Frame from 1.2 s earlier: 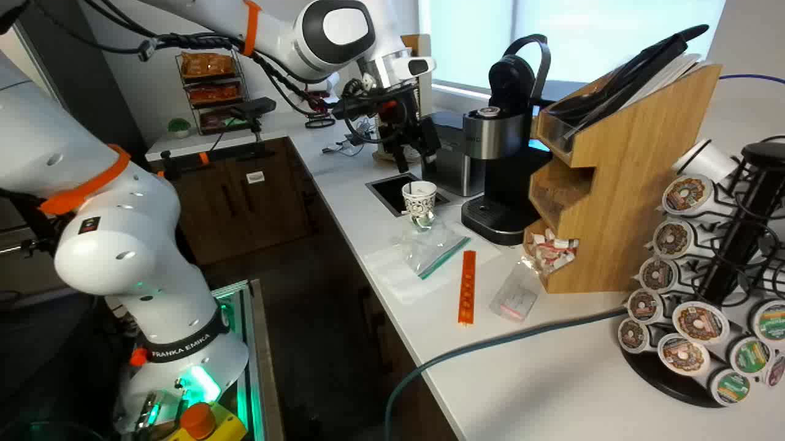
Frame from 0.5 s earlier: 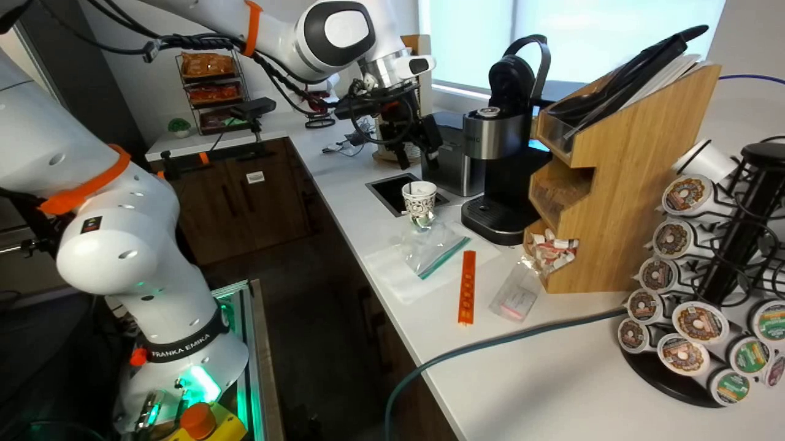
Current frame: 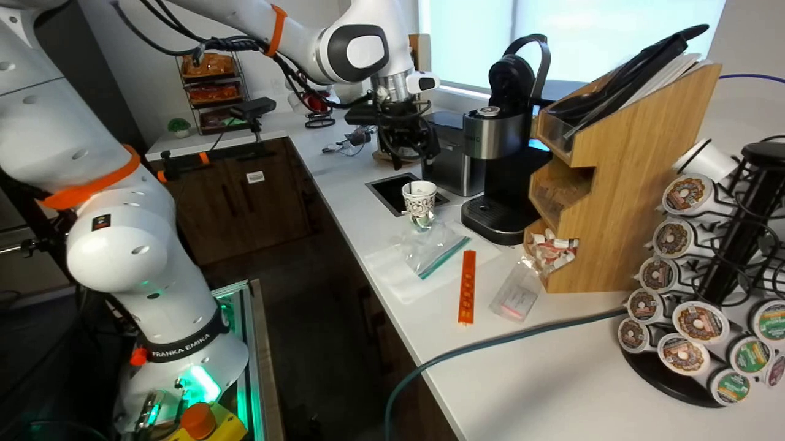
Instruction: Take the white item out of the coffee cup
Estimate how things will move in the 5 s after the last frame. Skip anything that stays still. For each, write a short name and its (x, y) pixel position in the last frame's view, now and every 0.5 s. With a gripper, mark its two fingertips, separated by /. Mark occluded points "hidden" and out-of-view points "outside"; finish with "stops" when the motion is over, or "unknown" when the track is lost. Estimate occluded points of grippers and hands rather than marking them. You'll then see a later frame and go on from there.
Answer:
small white packet: hidden hidden hidden hidden hidden hidden hidden (416, 182) (419, 172) (440, 203) (457, 262)
gripper: (430, 174)/(400, 171) (431, 177)/(399, 176) (430, 180)/(397, 179) (431, 177)/(399, 178) (429, 186)/(410, 185) (425, 195)/(413, 194) (419, 193)/(417, 193) (419, 178)/(417, 178) (420, 165)/(419, 165) (442, 196)/(440, 196) (454, 275)/(452, 274)

